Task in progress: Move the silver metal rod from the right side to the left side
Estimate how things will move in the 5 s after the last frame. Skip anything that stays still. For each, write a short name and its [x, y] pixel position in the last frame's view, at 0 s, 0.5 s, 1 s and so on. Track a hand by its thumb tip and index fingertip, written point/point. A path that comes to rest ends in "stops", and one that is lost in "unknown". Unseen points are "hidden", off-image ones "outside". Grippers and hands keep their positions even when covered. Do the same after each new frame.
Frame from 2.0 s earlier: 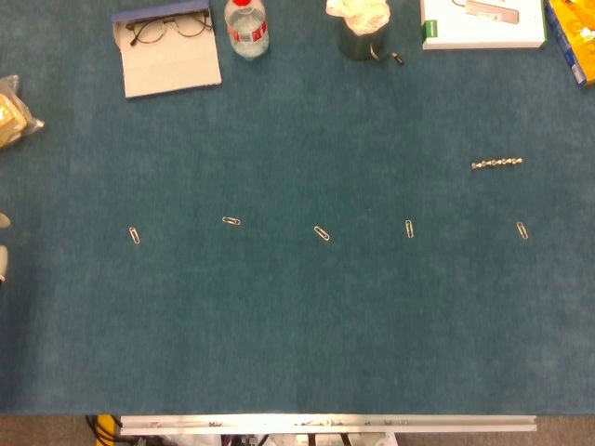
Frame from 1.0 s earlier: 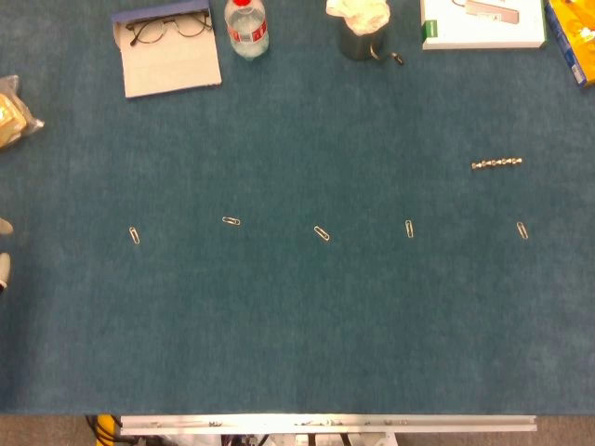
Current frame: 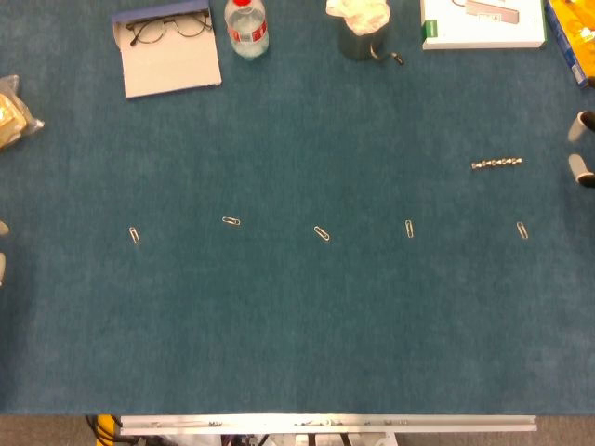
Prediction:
silver metal rod: [496, 164] [496, 164] [496, 164] [496, 164] [496, 164] [496, 164] [496, 164] [496, 166] [498, 165] [523, 191] [544, 214]
left robot hand: [2, 255]/[6, 231] [0, 257]/[2, 233] outside outside outside outside outside outside outside [0, 274]/[0, 250] [1, 277]/[4, 254]
right robot hand: [574, 157]/[572, 139] [546, 163]/[543, 147] [532, 162]/[529, 146] [523, 166]/[520, 151] [518, 166]/[514, 152] [514, 166]/[511, 154] [510, 166]/[509, 155] [509, 166]/[507, 157] [512, 165]/[511, 157] [537, 192]/[537, 183] [559, 216]/[557, 207]

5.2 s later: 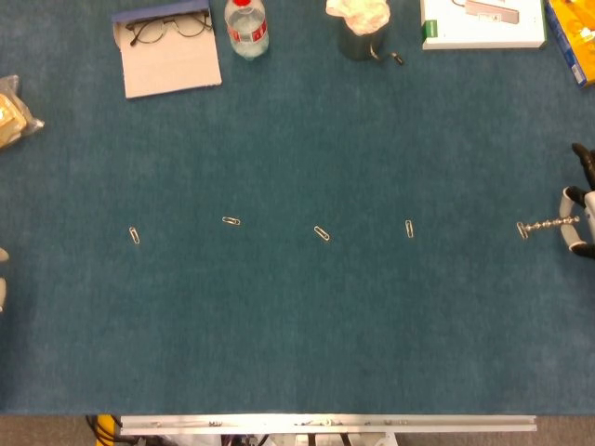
silver metal rod: [552, 223] [546, 224] [526, 220] [480, 213] [452, 212] [433, 212] [413, 197] [365, 165] [307, 157] [256, 155] [237, 153]
paper clip: [522, 230] [521, 230] [503, 227] [459, 221] [433, 222] [415, 222] [394, 208] [345, 178] [289, 173] [243, 174] [251, 177]
paper clip: [409, 229] [409, 229] [409, 229] [409, 229] [409, 229] [408, 227] [393, 212] [345, 182] [289, 177] [243, 177] [249, 179]
right robot hand: [566, 226]/[564, 216] [560, 228]/[559, 218] [540, 223]/[538, 213] [494, 215]/[493, 205] [465, 214]/[462, 204] [445, 213]/[441, 204] [424, 197]/[420, 188] [378, 165]/[372, 155] [319, 157]/[313, 147] [269, 157]/[258, 138] [261, 172]/[217, 88]

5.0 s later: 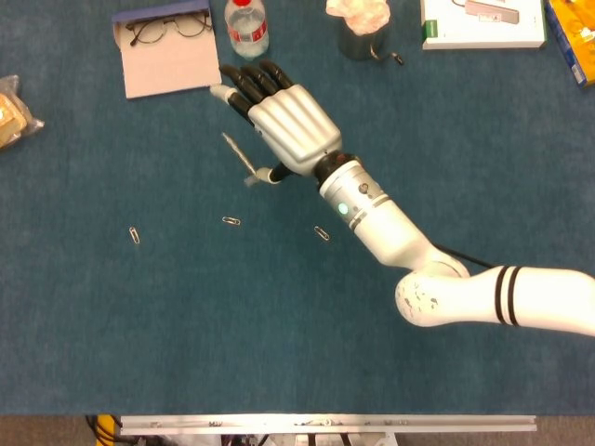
silver metal rod: [239, 154] [214, 139] [212, 138] [212, 138] [212, 138] [212, 138] [212, 138] [212, 138] [212, 138] [208, 144] [206, 147]
paper clip: [253, 178] [220, 162] [218, 161] [218, 161] [218, 161] [218, 161] [218, 161] [218, 161] [218, 161] [222, 161] [224, 162]
paper clip: [251, 180] [219, 163] [217, 162] [217, 162] [217, 162] [217, 162] [217, 162] [217, 162] [217, 162] [222, 162] [224, 163]
left robot hand: outside outside [6, 230]/[12, 187] [80, 181]/[102, 147] [142, 156]/[170, 135] [176, 142]/[205, 127] [192, 133]/[220, 121] [201, 137]/[225, 126] [197, 138]/[219, 128] [192, 139]/[204, 139] [186, 144]/[199, 139]
right robot hand: [257, 173]/[213, 89] [317, 168]/[277, 75] [432, 156]/[416, 53] [539, 153]/[550, 47] [586, 157]/[593, 51] outside outside outside outside outside outside

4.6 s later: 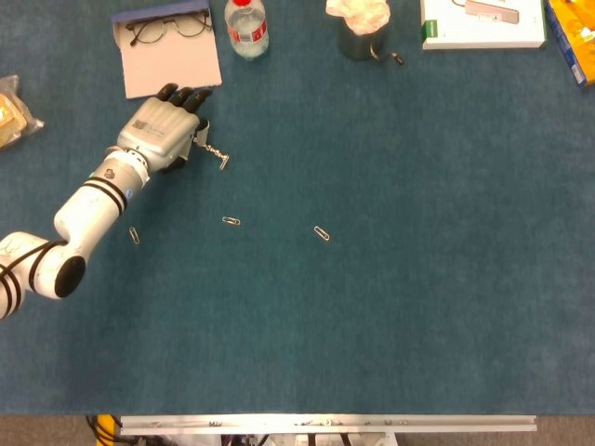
left robot hand: [191, 139]/[200, 143] [184, 146]/[198, 137] [180, 153]/[196, 133] [187, 161]/[194, 135] [196, 158]/[204, 137] [198, 148]/[205, 134] [193, 148]/[200, 135] [192, 149]/[200, 136] [190, 148]/[197, 138] stops

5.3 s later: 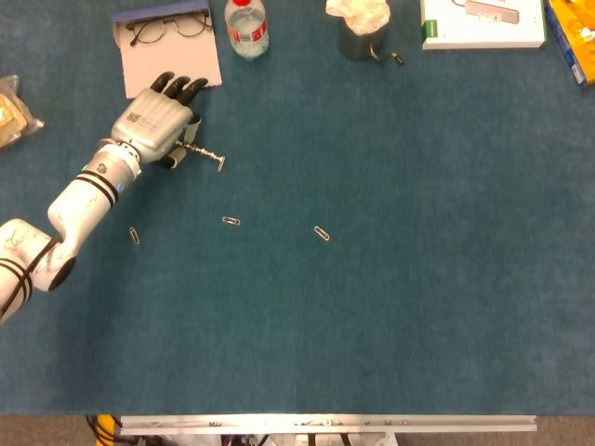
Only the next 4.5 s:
silver metal rod: [200, 151] [204, 155] [206, 166] [200, 177] [198, 199] [208, 207] [212, 208] [189, 195] [108, 170] [82, 163]
paper clip: [221, 164] [225, 170] [225, 183] [220, 192] [217, 215] [225, 222] [228, 221] [207, 207] [129, 182] [98, 179]
paper clip: [221, 164] [225, 171] [225, 184] [219, 193] [217, 216] [224, 223] [227, 222] [206, 208] [128, 182] [97, 180]
paper clip: [232, 221] [232, 221] [232, 221] [232, 221] [232, 221] [232, 221] [229, 219] [206, 208] [128, 182] [98, 180]
left robot hand: [184, 150]/[189, 142] [187, 153]/[192, 146] [190, 164]/[194, 156] [183, 175]/[188, 167] [182, 198]/[187, 190] [192, 205]/[197, 198] [196, 206]/[200, 199] [173, 195]/[177, 187] [86, 175]/[88, 150] [45, 177]/[44, 86]

